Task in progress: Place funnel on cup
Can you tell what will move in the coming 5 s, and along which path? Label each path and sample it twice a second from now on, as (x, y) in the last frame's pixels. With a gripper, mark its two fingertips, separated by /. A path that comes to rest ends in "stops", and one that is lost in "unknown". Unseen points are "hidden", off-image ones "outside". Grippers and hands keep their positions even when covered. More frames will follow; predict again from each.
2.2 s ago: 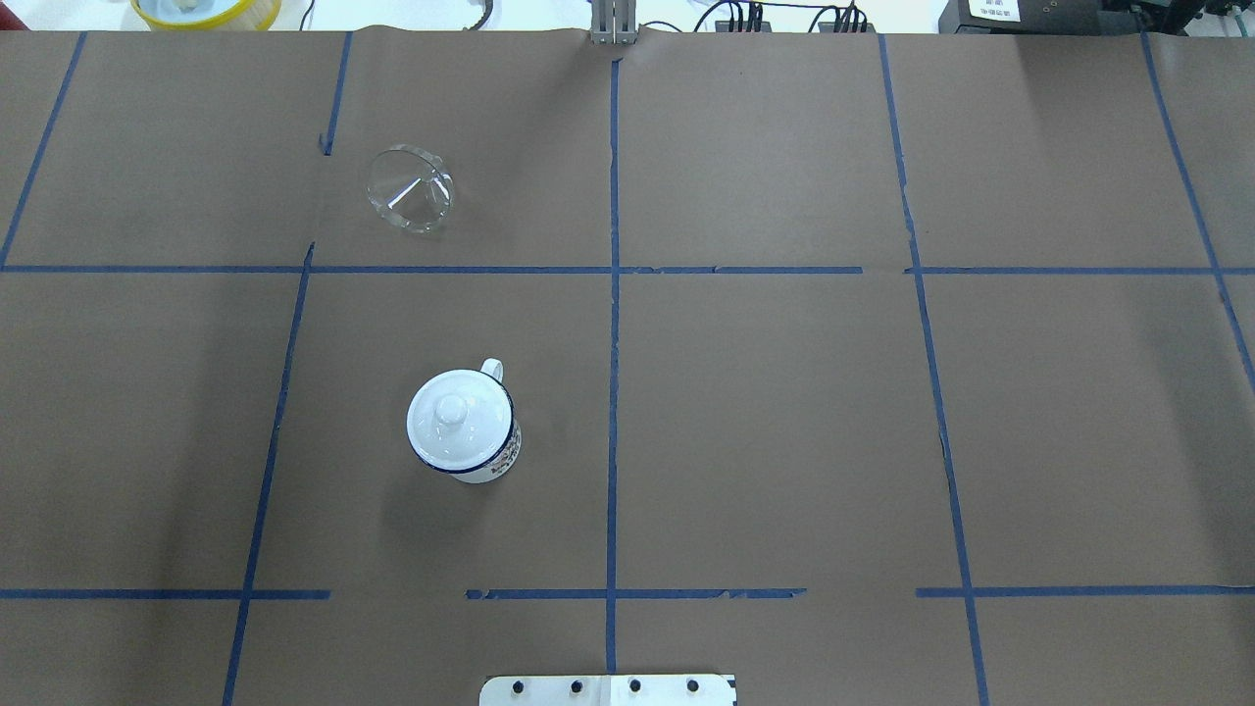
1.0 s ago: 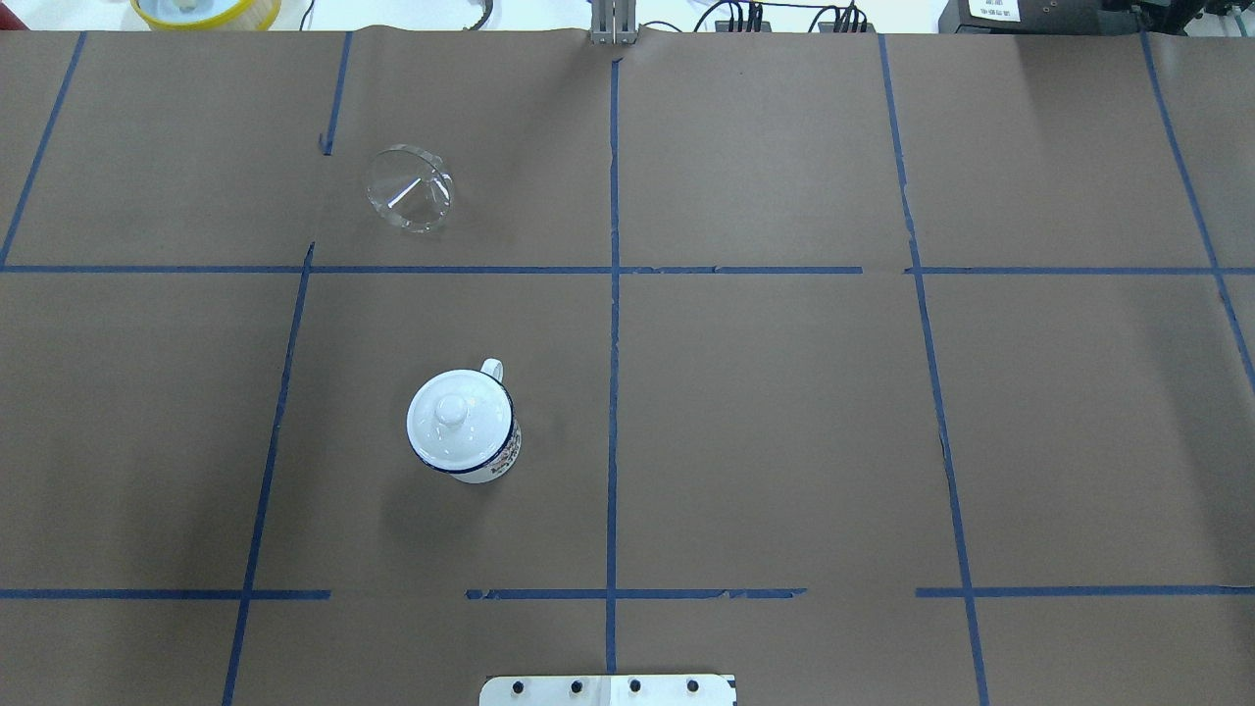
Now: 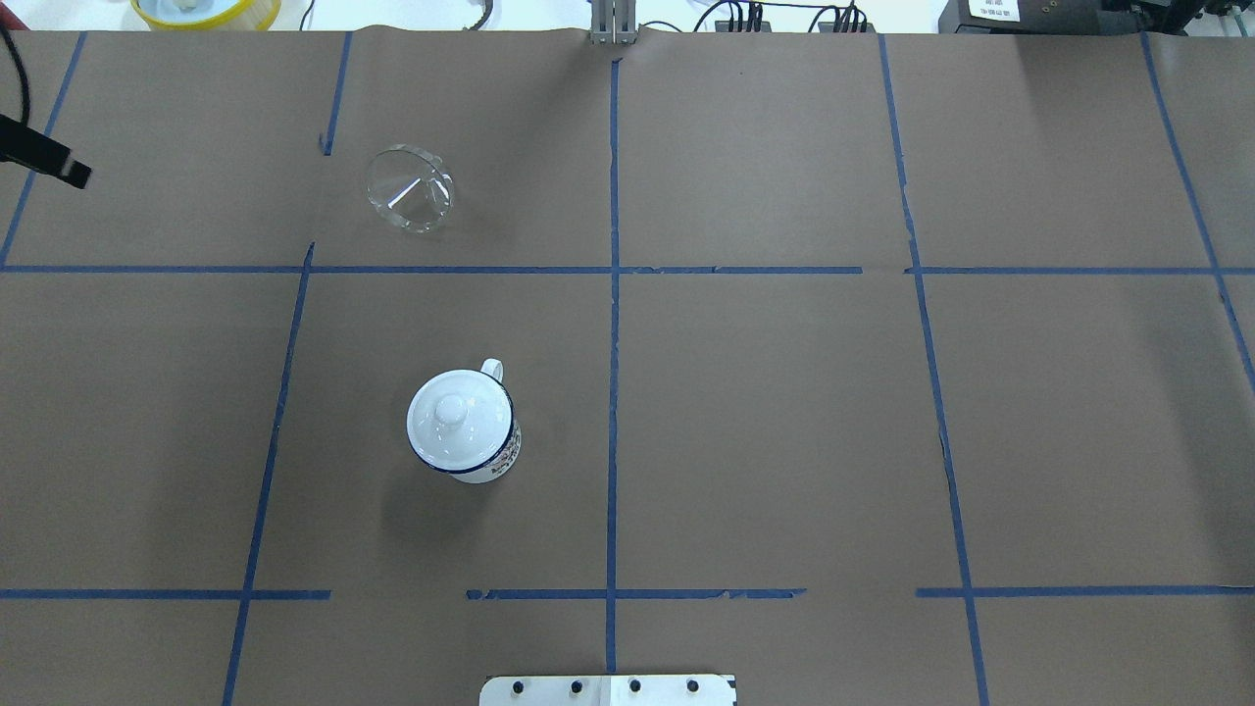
white cup lid: (459, 418) (459, 418) (459, 418) (459, 418) (459, 418) (459, 418) (459, 418) (456, 411) (411, 388) (349, 383) (326, 386)
robot's left gripper: (14, 155)/(88, 180) (224, 201)/(304, 219) (325, 271)/(412, 284) (376, 354)/(463, 358) (404, 409)/(488, 405) (425, 417)/(478, 414) (433, 420)/(479, 417) (440, 414)/(473, 412) (395, 379)/(431, 377) (310, 386)/(343, 385) (302, 387)/(331, 388)

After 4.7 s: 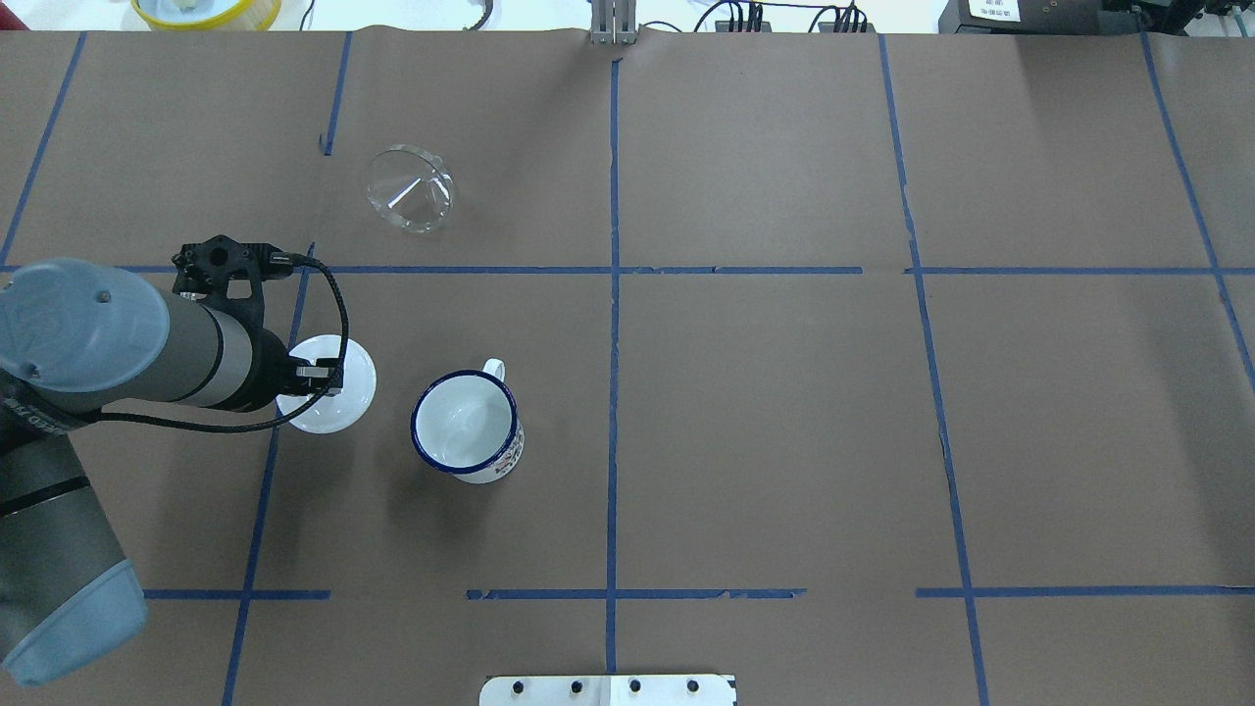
clear funnel: (410, 188) (410, 188) (410, 188) (410, 188) (410, 188) (410, 188) (410, 188) (410, 188) (428, 179) (416, 168) (341, 193)
robot's left gripper: (300, 386)/(332, 386) (299, 389)/(330, 391) (281, 379)/(353, 386) (292, 274)/(368, 259) (348, 210)/(404, 159) (391, 188)/(429, 130) (405, 190)/(438, 139) (420, 178)/(438, 150) (446, 146)/(448, 144) (431, 127)/(433, 124) (366, 147)/(368, 144)

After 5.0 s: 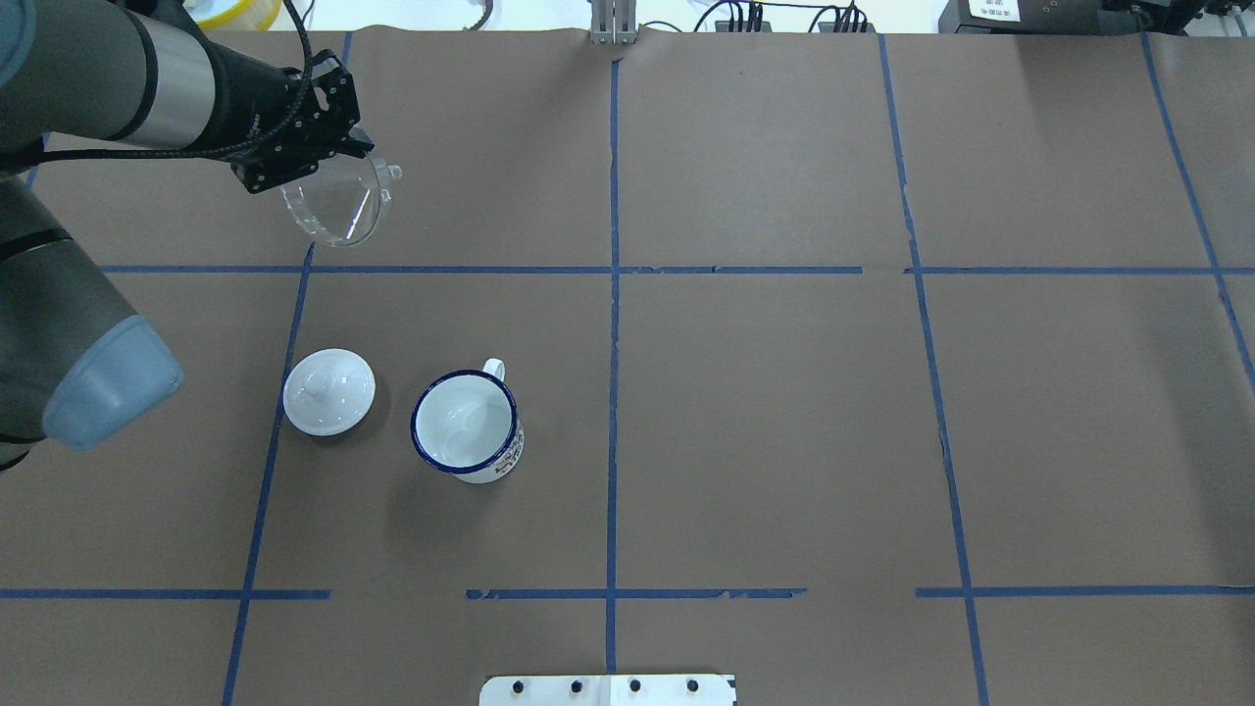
clear funnel: (337, 194) (365, 255) (392, 317) (420, 378) (449, 425) (463, 418) stops
robot's left gripper: (363, 149)/(366, 146) (397, 249)/(401, 247) (461, 350)/(464, 349) (476, 366)/(480, 365) (498, 417)/(501, 417) (499, 423)/(516, 421) (463, 400)/(550, 391) (416, 287)/(509, 274) (157, 128)/(255, 135) outside outside

